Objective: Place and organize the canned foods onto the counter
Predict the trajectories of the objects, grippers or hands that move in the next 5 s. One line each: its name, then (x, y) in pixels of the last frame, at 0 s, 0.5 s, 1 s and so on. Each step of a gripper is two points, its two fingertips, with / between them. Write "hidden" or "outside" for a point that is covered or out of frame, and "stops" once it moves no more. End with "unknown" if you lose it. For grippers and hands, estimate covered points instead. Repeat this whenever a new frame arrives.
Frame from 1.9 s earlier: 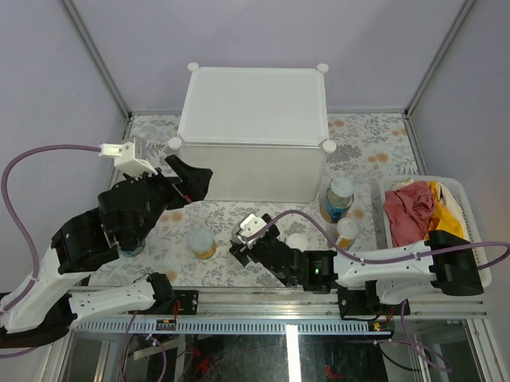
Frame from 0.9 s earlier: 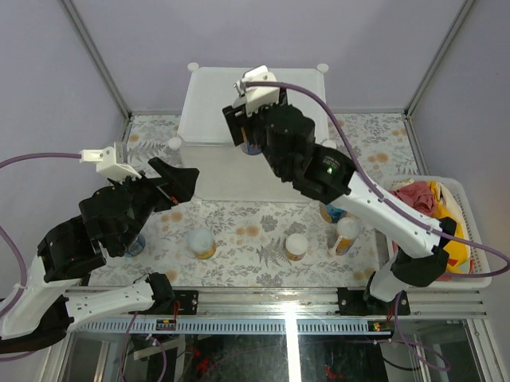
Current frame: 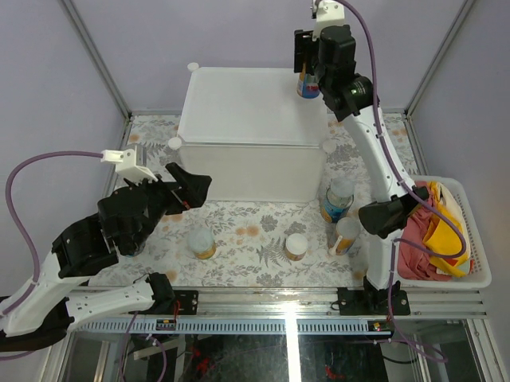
left gripper: (169, 164)/(210, 177) (175, 165)/(214, 180) (177, 166)/(216, 181) (176, 166)/(215, 179) (176, 166)/(215, 178) (177, 166)/(216, 179) (176, 166)/(215, 179) (172, 169)/(214, 182) (179, 172)/(220, 187) (187, 175)/(226, 192) (195, 178)/(232, 197)
right gripper: (296, 46)/(325, 51) (296, 46)/(323, 52) (295, 45)/(322, 51) (293, 45)/(321, 50) (290, 45)/(319, 48) (291, 50)/(317, 43) (295, 56)/(317, 37) (307, 71)/(320, 43) (316, 114)/(333, 87) (326, 159)/(346, 134) (335, 204)/(359, 180)

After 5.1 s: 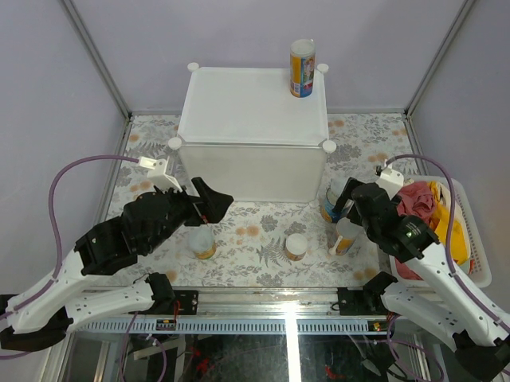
tall orange can with white spoon: (345, 236) (345, 236) (345, 236) (345, 236) (343, 236) (329, 230) (310, 222) (283, 221) (259, 223) (251, 224) (250, 227)
left gripper: (195, 178)/(233, 197) (190, 179)/(230, 197) (187, 180)/(228, 199) (187, 181)/(228, 199) (190, 181)/(229, 200) (189, 181)/(229, 200) (186, 182)/(227, 200) (179, 183)/(221, 200) stops
right gripper: (335, 210)/(359, 186) (333, 220)/(356, 193) (332, 226)/(356, 201) (330, 230)/(354, 209) (330, 233)/(354, 215) (315, 227)/(343, 218) (296, 221)/(324, 214) (269, 220)/(298, 213) (245, 223)/(274, 214) (237, 225)/(266, 215) (237, 229)/(264, 217)

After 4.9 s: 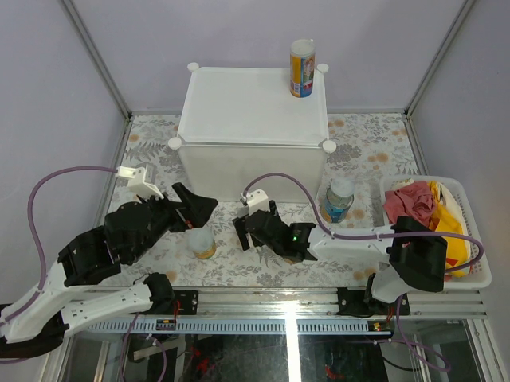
tall orange can with white spoon: (250, 227) (249, 227) (249, 227) (248, 226) (246, 226) (238, 223) (229, 208) (235, 169) (265, 120) (287, 98) (295, 98)
left gripper: (175, 184)/(218, 201) (178, 181)/(219, 200) (180, 181)/(219, 200) (181, 180)/(220, 200) (174, 181)/(215, 199) (162, 184)/(207, 200) (159, 185)/(205, 199) stops
right gripper: (237, 228)/(265, 216) (236, 230)/(264, 218) (236, 229)/(263, 217) (235, 228)/(262, 217) (233, 229)/(259, 216) (224, 229)/(250, 213) (214, 213)/(242, 197) (219, 174)/(249, 159) (246, 116)/(281, 106) (267, 85)/(303, 80) (278, 82)/(311, 79)

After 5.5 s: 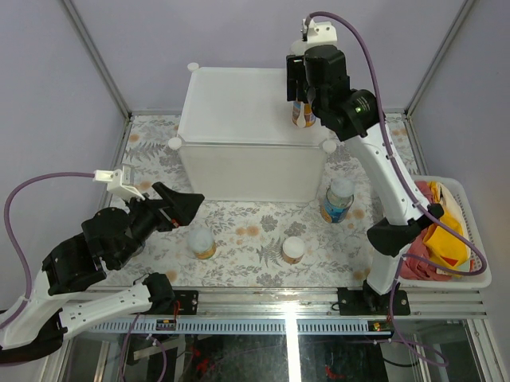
left gripper: (155, 183)/(203, 196) (157, 183)/(204, 196) (159, 183)/(206, 196) (161, 183)/(207, 197) (161, 183)/(207, 197) (162, 183)/(207, 197) (162, 183)/(207, 197) (162, 183)/(207, 197) (141, 180)/(188, 191) (137, 181)/(180, 193) (144, 184)/(181, 198)
right gripper: (289, 78)/(320, 78) (289, 78)/(321, 77) (288, 79)/(320, 76) (286, 80)/(319, 75) (289, 82)/(319, 72) (292, 84)/(319, 70) (292, 84)/(319, 70) (295, 86)/(322, 70) (297, 94)/(325, 75) (304, 107)/(332, 84) (311, 125)/(340, 100)

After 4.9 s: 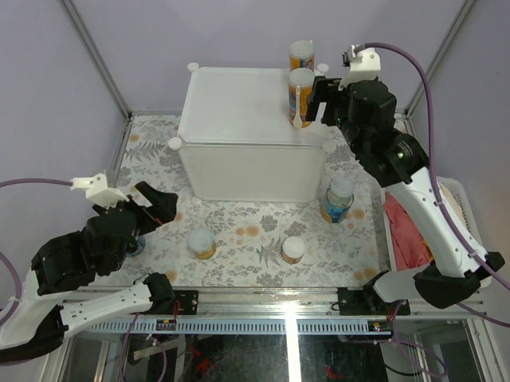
small pale green can with grey lid: (341, 191) (341, 191) (341, 191) (341, 191) (341, 191) (341, 191) (341, 191) (343, 191) (336, 192) (303, 205) (270, 223)
left gripper: (139, 183)/(177, 196) (163, 190)/(197, 207) (187, 197)/(217, 218) (196, 200)/(225, 223) (199, 200)/(228, 224) (200, 200)/(229, 224) (197, 200)/(227, 224) (197, 200)/(227, 224) (198, 199)/(228, 223) (202, 197)/(231, 221) (195, 197)/(224, 219)
right gripper: (310, 118)/(338, 92) (317, 153)/(348, 129) (325, 188)/(357, 166) (324, 197)/(360, 178) (322, 195)/(360, 179) (323, 194)/(359, 181) (325, 195)/(357, 184) (329, 195)/(357, 185) (321, 196)/(349, 186) (289, 209)/(316, 196) (258, 226)/(283, 212)

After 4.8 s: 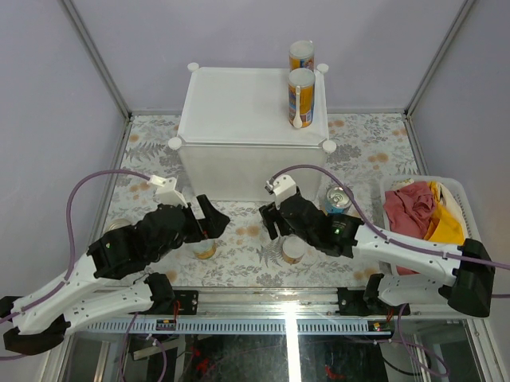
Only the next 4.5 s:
small pale green can with grey lid: (276, 218) (259, 234) (256, 244) stops
left gripper: (200, 196)/(229, 219) (185, 198)/(213, 220) (183, 199)/(211, 221) stops
right gripper: (264, 221)/(288, 207) (247, 235)/(271, 221) (245, 246)/(268, 232) (244, 250)/(270, 233) (250, 242)/(278, 225) (286, 225)/(328, 214) (311, 213)/(363, 205) (322, 209)/(372, 202) (320, 205)/(369, 198) (320, 204)/(367, 195)

